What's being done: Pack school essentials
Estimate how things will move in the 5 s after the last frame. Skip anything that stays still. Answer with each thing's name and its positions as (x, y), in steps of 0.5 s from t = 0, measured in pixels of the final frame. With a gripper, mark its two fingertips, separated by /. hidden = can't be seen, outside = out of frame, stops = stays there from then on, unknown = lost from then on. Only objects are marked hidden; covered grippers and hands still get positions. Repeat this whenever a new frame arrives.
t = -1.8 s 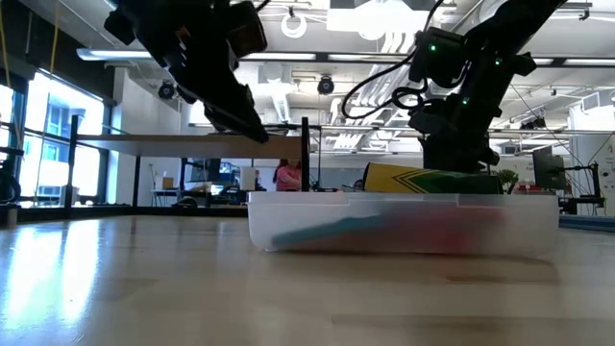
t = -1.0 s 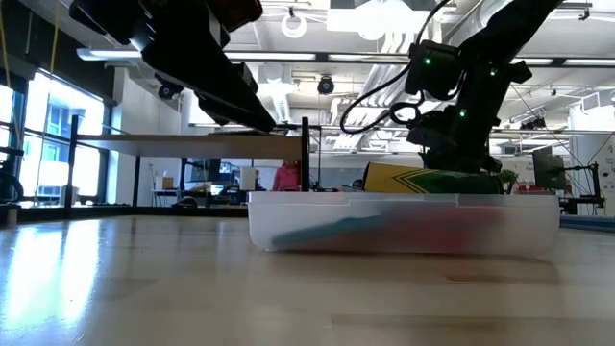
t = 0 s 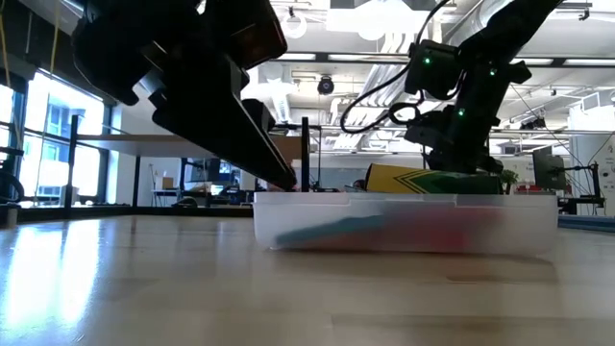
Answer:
translucent pencil case with orange lid: (406, 222) (403, 221) (393, 218) (386, 210) (378, 201) (373, 195) (371, 187) (360, 190) (348, 192) (349, 194) (352, 197)
yellow and green crayon box: (433, 185) (431, 185) (421, 184) (412, 183) (405, 183) (401, 183) (400, 183) (393, 187) (387, 192) stops
teal pen: (333, 228) (332, 228) (324, 229) (317, 228) (309, 229) (301, 229) (299, 228) (300, 228) stops
robot's left gripper: (305, 191)/(299, 188) (296, 200)/(291, 200) (293, 201)/(292, 201) (295, 200)/(295, 200) (296, 199)/(296, 199) (297, 199)/(297, 199) (298, 198)/(298, 198) (300, 196)/(300, 196) stops
robot's right gripper: (432, 207)/(436, 208) (433, 207)/(434, 207) (421, 194)/(421, 194) (414, 168)/(414, 168) (413, 154)/(413, 154) (414, 140)/(414, 140) (425, 128)/(426, 128) (424, 104)/(424, 104) (437, 99)/(437, 99) (434, 104)/(434, 104) (391, 102)/(391, 102)

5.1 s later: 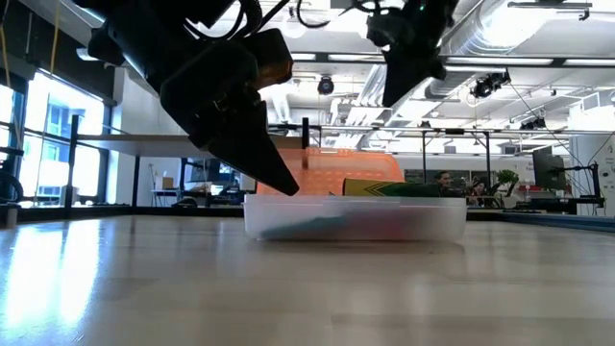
translucent pencil case with orange lid: (353, 197) (352, 194) (351, 189) (349, 182) (350, 191) (350, 201) (351, 205) (351, 205) (351, 205) (352, 205) (356, 207)
robot's left gripper: (304, 195)/(304, 195) (304, 196)/(304, 196) (301, 198)/(301, 198) (302, 198)/(302, 198) (301, 200)/(301, 200) (299, 166)/(299, 166) (279, 134)/(279, 134) (279, 111)/(279, 111) (286, 130)/(286, 130) (288, 162)/(288, 162) (288, 180)/(288, 180)
robot's right gripper: (386, 105)/(386, 105) (373, 141)/(373, 141) (371, 158)/(371, 158) (365, 133)/(365, 133) (365, 122)/(365, 122) (368, 117)/(368, 117) (375, 112)/(375, 112) (391, 125)/(391, 125) (396, 171)/(396, 171) (397, 172)/(397, 172) (400, 184)/(400, 184)

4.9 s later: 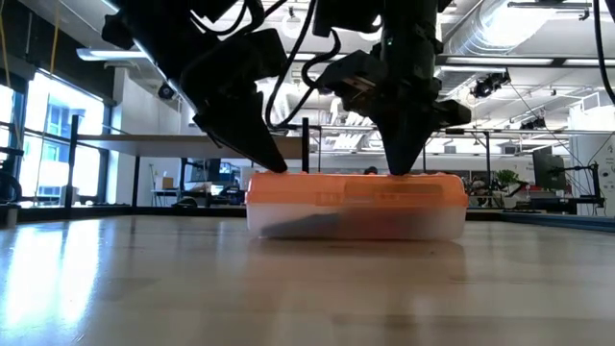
robot's left gripper: (288, 178)/(288, 178) (287, 174)/(287, 174) (281, 163)/(281, 163) (269, 96)/(269, 96) outside outside (151, 0)/outside (126, 6)/(125, 6) (124, 37)/(124, 37) (126, 46)/(126, 45) (126, 46)/(126, 45)
robot's right gripper: (401, 183)/(401, 183) (400, 180)/(400, 180) (405, 168)/(405, 168) (393, 114)/(393, 114) (366, 48)/(366, 48) outside outside outside outside outside outside

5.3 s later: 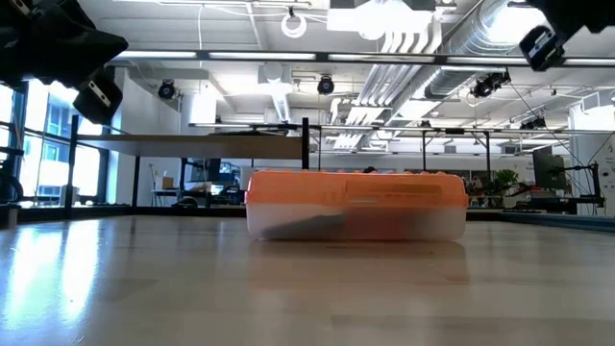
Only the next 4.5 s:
robot's right gripper: outside (537, 27)/(537, 27) (519, 65)/(519, 65) (514, 65)/(514, 65) stops

